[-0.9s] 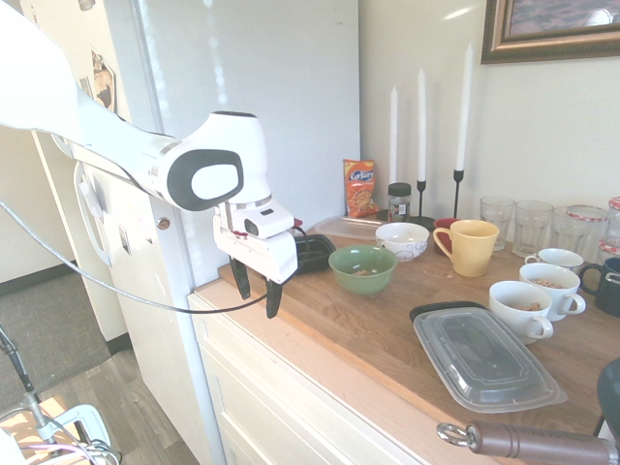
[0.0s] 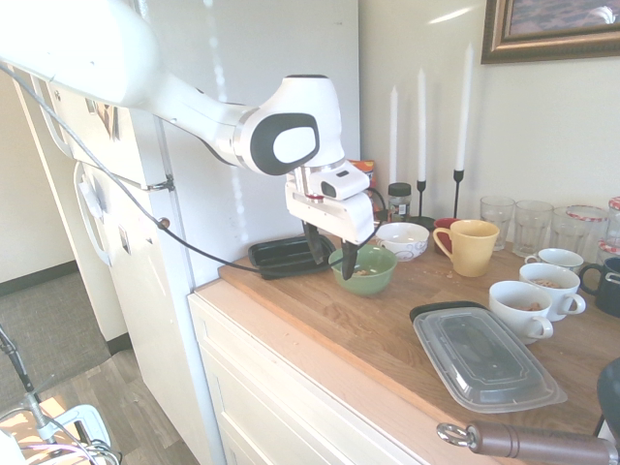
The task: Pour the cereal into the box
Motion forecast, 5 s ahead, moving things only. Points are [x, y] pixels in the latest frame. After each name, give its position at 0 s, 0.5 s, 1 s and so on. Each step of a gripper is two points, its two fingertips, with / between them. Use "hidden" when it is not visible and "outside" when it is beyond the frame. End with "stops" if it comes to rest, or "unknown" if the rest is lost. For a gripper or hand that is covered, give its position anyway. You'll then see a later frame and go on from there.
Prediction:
green bowl: [362, 269] [362, 269] [363, 269] [367, 270] [372, 268] [373, 263] [375, 258] [345, 234] [327, 223] stops
cereal pieces: [364, 274] [364, 274] [365, 274] [368, 274] [371, 274] hidden hidden hidden hidden hidden [300, 258]
robot gripper: [320, 264]/[346, 279] [357, 267]/[384, 282] [377, 271]/[405, 291] [384, 274]/[408, 297] [387, 272]/[404, 293] [390, 268]/[401, 281] [392, 264]/[398, 269] [364, 230]/[370, 234] [343, 212]/[348, 212] [336, 205]/[340, 203] [330, 205]/[334, 200]

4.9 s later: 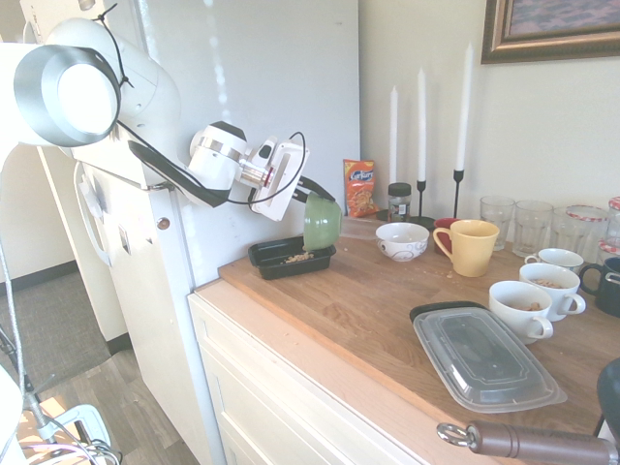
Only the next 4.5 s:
green bowl: [322, 222] [325, 223] [326, 227] [332, 222] [337, 217] [354, 221] [355, 230] [356, 259] [362, 271] [364, 272]
robot gripper: [330, 205]/[334, 201] [330, 203]/[334, 199] [331, 205]/[335, 201] [339, 203]/[343, 199] [347, 200]/[351, 197] [371, 212]/[377, 213] [374, 235]/[380, 240] [372, 270]/[378, 278] [377, 284]/[383, 292] [378, 286]/[385, 295]

